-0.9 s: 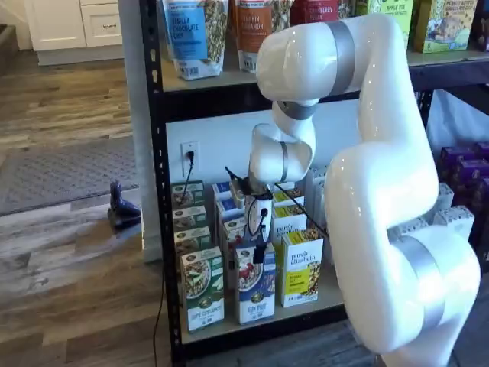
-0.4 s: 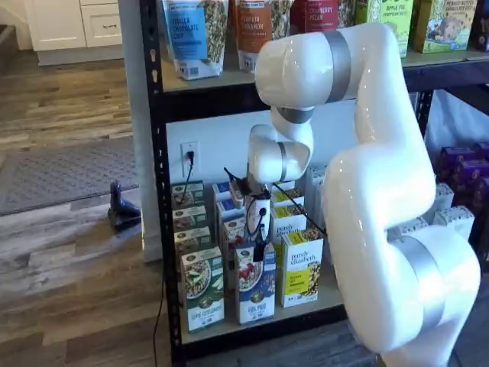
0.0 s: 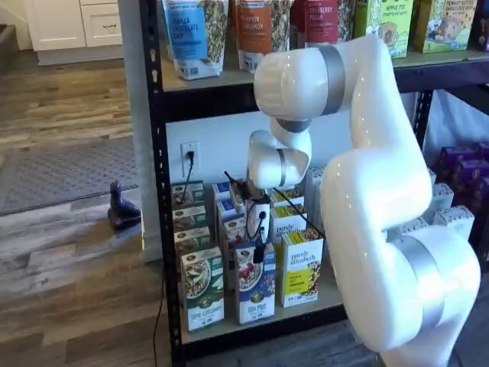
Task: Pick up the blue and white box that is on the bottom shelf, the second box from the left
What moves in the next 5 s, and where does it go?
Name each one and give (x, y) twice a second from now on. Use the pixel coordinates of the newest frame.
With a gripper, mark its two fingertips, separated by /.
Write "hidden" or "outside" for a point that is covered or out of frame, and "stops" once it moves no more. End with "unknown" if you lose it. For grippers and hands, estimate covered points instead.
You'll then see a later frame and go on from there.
robot gripper: (258, 262)/(254, 248) (258, 266)/(253, 253) (258, 271)/(253, 257) (259, 276)/(254, 261) (259, 278)/(254, 263) (259, 278)/(255, 266) (259, 278)/(256, 268) (260, 277)/(256, 269) stops

